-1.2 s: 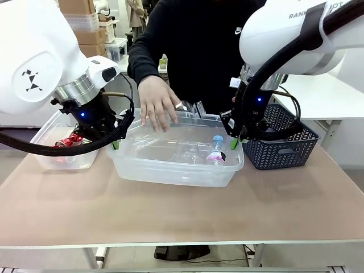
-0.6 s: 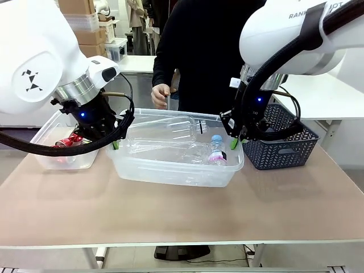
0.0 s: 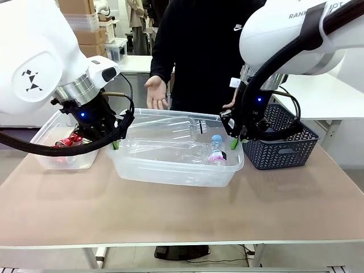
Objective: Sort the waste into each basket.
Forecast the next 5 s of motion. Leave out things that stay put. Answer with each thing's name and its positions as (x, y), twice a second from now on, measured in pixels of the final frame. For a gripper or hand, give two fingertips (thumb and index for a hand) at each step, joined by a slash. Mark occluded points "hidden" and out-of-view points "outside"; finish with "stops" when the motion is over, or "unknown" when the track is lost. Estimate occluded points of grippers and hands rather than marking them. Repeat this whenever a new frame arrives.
clear plastic bin: (176, 148) (173, 143) (175, 138) (177, 132) (177, 131) (177, 131) (177, 132) (178, 132) (178, 130) (177, 124) (172, 116)
large clear plastic bottle: (165, 134) (164, 131) (166, 125) (168, 120) (168, 119) (168, 119) (169, 119) (169, 120) (170, 118) (170, 114) (170, 107)
small bottle with blue cap: (217, 154) (214, 149) (212, 143) (211, 137) (211, 136) (212, 136) (212, 136) (213, 137) (212, 135) (205, 130) (189, 126)
clear plastic cup: (195, 158) (195, 152) (195, 146) (195, 140) (195, 139) (195, 139) (195, 140) (196, 140) (196, 138) (190, 132) (177, 125)
hand on the left: (145, 86)/(150, 109) (133, 87)/(138, 108) (134, 95)/(142, 117) (135, 102)/(146, 125) (135, 102)/(147, 125) (136, 103)/(148, 125) (139, 104)/(150, 124) (142, 104)/(151, 124) (143, 103)/(151, 121) (144, 99)/(151, 116) (148, 91)/(150, 107)
hand on the right: (222, 107)/(231, 115) (226, 91)/(221, 111) (220, 99)/(210, 118) (215, 107)/(200, 125) (214, 106)/(199, 125) (215, 106)/(199, 124) (216, 106)/(200, 124) (218, 106)/(201, 124) (216, 104)/(202, 122) (212, 102)/(204, 121) (207, 101)/(204, 122)
robot's left gripper: (118, 147)/(116, 147) (120, 142)/(118, 142) (128, 132)/(126, 132) (129, 131)/(127, 131) (130, 130)/(126, 131) (135, 125)/(123, 126) (139, 110)/(114, 113) (138, 113)/(114, 118) (139, 112)/(114, 117) (120, 113)/(93, 118) (95, 132)/(66, 132)
robot's right gripper: (234, 149)/(232, 148) (230, 144)/(228, 143) (222, 130)/(221, 130) (224, 131)/(223, 131) (226, 131)/(221, 130) (234, 118)/(220, 115) (239, 108)/(216, 101) (242, 114)/(218, 107) (242, 112)/(218, 105) (278, 109)/(253, 103) (316, 118)/(292, 112)

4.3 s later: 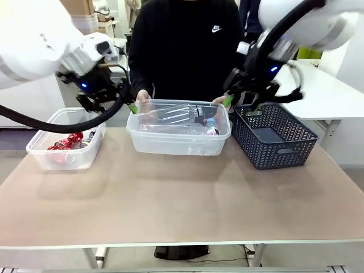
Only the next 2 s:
clear plastic bin: (179, 127) (174, 119) (169, 111) (127, 136) (126, 138)
large clear plastic bottle: (171, 116) (170, 110) (169, 104) (143, 127) (142, 129)
small bottle with blue cap: (211, 132) (195, 127) (180, 123) (122, 157) (121, 158)
clear plastic cup: (196, 135) (183, 128) (169, 121) (121, 140) (119, 141)
hand on the left: (143, 102)/(151, 119) (146, 94)/(150, 111) (150, 87)/(149, 102) (136, 108)/(131, 119) outside
hand on the right: (213, 102)/(204, 121) (209, 101)/(204, 122) (205, 100)/(204, 123) (219, 97)/(215, 104) (230, 90)/(228, 93)
robot's left gripper: (137, 112)/(111, 117) (93, 134)/(64, 134) (93, 127)/(71, 135) (41, 77)/(52, 111) (51, 90)/(54, 119)
robot's right gripper: (251, 112)/(225, 106) (319, 118)/(295, 111) (315, 111)/(298, 91) (336, 96)/(336, 54) (329, 98)/(326, 58)

